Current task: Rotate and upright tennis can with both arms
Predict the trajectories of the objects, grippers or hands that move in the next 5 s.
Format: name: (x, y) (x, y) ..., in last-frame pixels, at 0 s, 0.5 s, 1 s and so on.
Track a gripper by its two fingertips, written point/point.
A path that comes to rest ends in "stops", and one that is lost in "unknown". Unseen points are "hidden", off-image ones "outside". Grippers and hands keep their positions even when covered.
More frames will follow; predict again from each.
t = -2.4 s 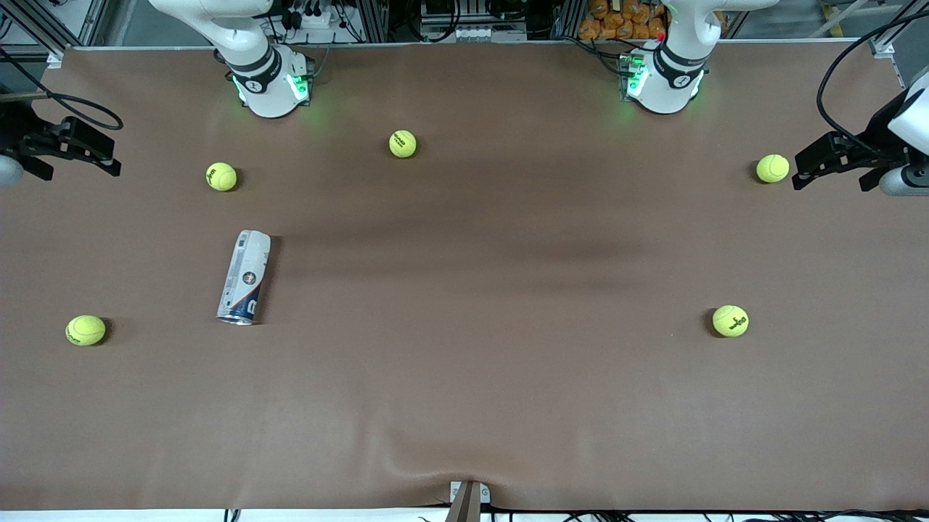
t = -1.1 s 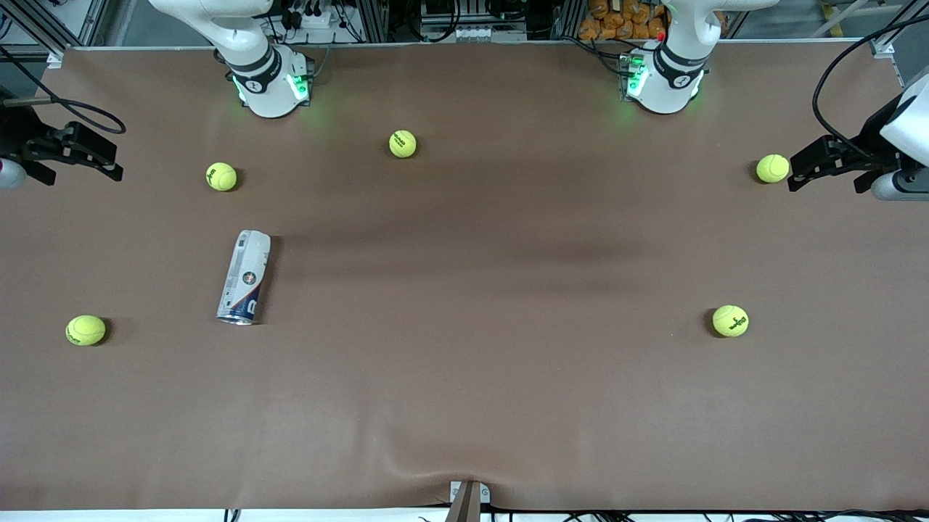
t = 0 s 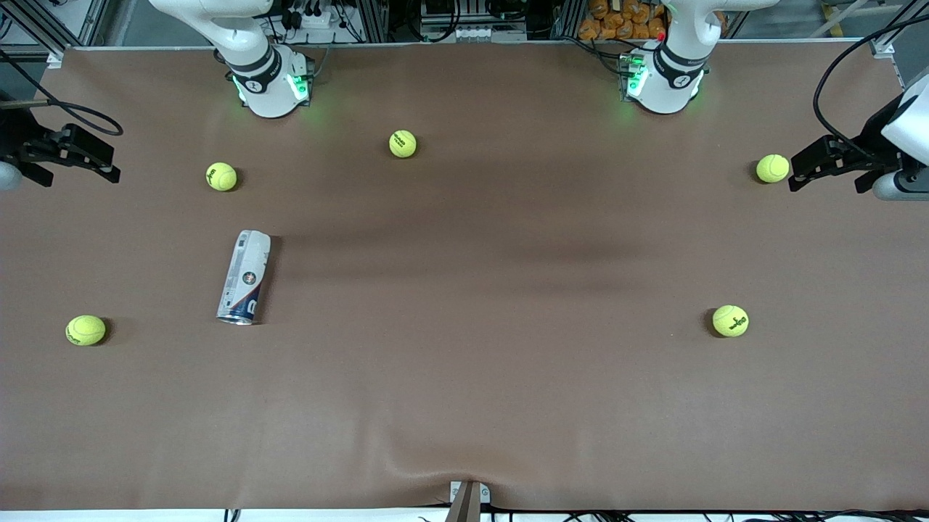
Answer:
robot's right gripper: (54, 181)/(117, 177) (56, 183)/(118, 179) (93, 214)/(149, 211) (165, 276)/(213, 272) (217, 280)/(258, 280) (212, 275)/(252, 275) (214, 266)/(253, 267) (218, 264)/(257, 265) (223, 265)/(260, 265) stops

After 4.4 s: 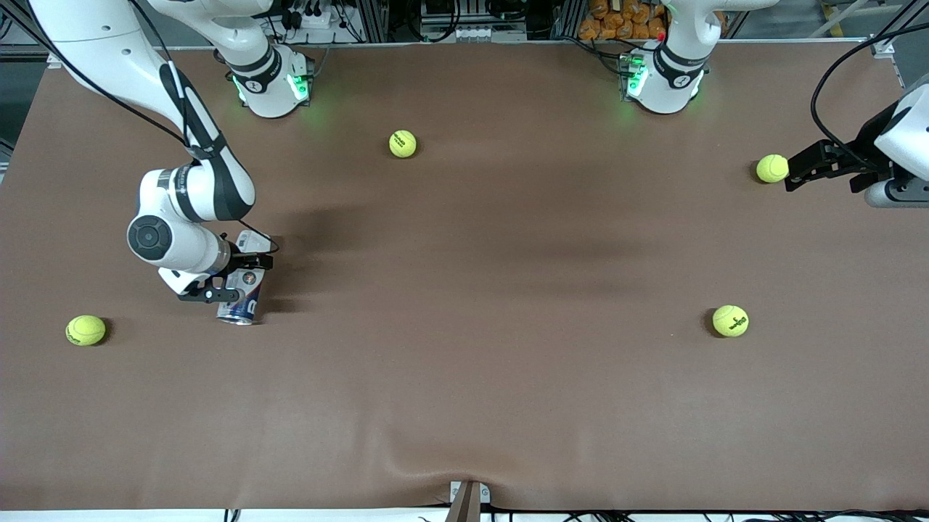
white and blue tennis ball can: (244, 277) (247, 280) (249, 284) (273, 289) (344, 286) (424, 266) (451, 261) (470, 258) stops
robot's left gripper: (790, 187)/(850, 187) (790, 186)/(850, 186) (791, 186)/(852, 186) (794, 186)/(854, 186) (795, 186)/(855, 186) (796, 186)/(856, 186) (796, 186)/(856, 185) (796, 186)/(856, 185) (784, 187)/(842, 188) (723, 208)/(763, 212) (660, 220)/(688, 225)
robot's right gripper: (227, 265)/(264, 265) (228, 265)/(265, 266) (233, 269)/(264, 269) (246, 282)/(278, 280) (322, 281)/(353, 267) (403, 259)/(422, 235) (453, 262)/(455, 235) (452, 273)/(453, 243) (422, 261)/(431, 227) (211, 276)/(262, 242) (38, 252)/(101, 239)

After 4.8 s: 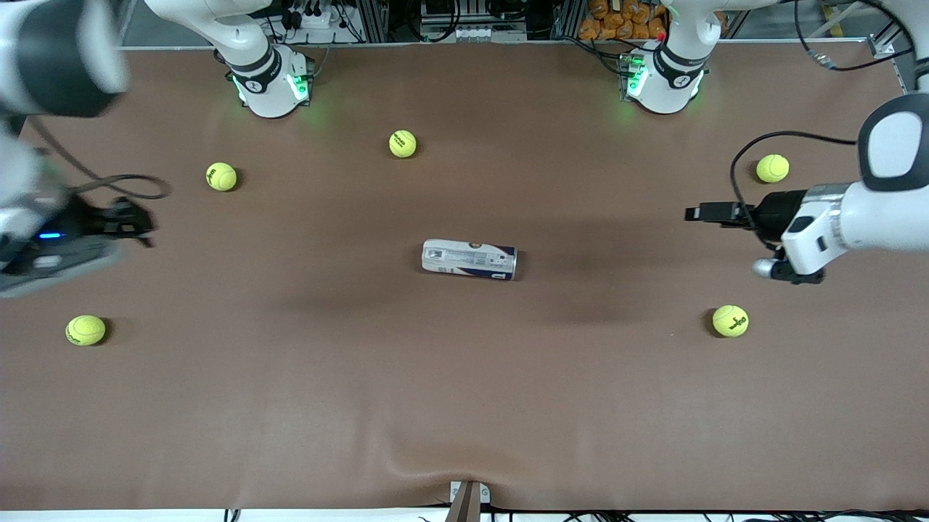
robot's left gripper: (686, 215)/(719, 221) (628, 231)/(649, 239) (601, 246)/(613, 253) (548, 243)/(560, 247) (518, 242)/(531, 245) (515, 246)/(527, 250) (505, 251)/(517, 255) (494, 254)/(503, 257) (495, 257)/(496, 258) (478, 256)/(479, 256) (463, 247)/(465, 246)
robot's right gripper: (83, 267)/(148, 243) (30, 228)/(87, 225) (49, 198)/(104, 197) (50, 201)/(106, 200) (26, 180)/(89, 176) (9, 172)/(74, 169) stops

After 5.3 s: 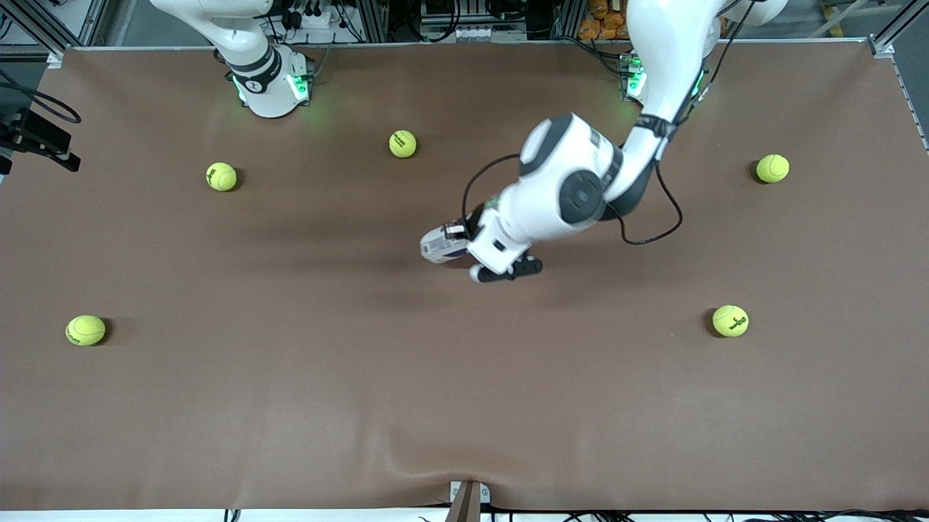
white and blue tennis ball can: (454, 239) (468, 212) (473, 216) (469, 222) stops
robot's left gripper: (454, 233)/(456, 233) (456, 200)/(458, 200) (456, 207)/(459, 206) (454, 216)/(456, 215) (452, 218)/(455, 217) (447, 219)/(459, 216) (437, 220)/(464, 213) (429, 210)/(474, 200) (476, 222)/(523, 207) (516, 241)/(566, 227) (568, 263)/(617, 250)

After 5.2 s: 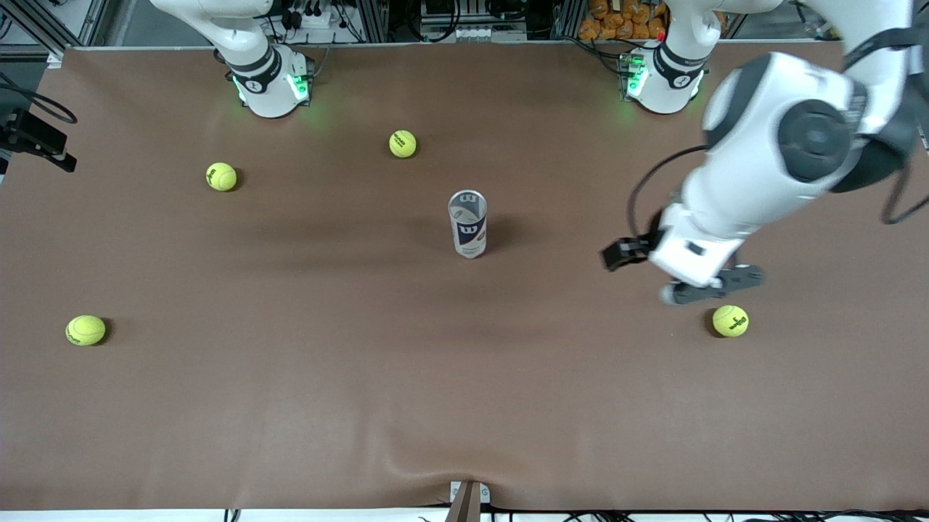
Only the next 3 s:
robot's left gripper: (607, 266)/(658, 254) (685, 254)/(738, 245) (718, 198)/(777, 190) (723, 137)/(785, 128) (752, 164)/(813, 159) (755, 165)/(817, 162) (808, 178)/(869, 173)

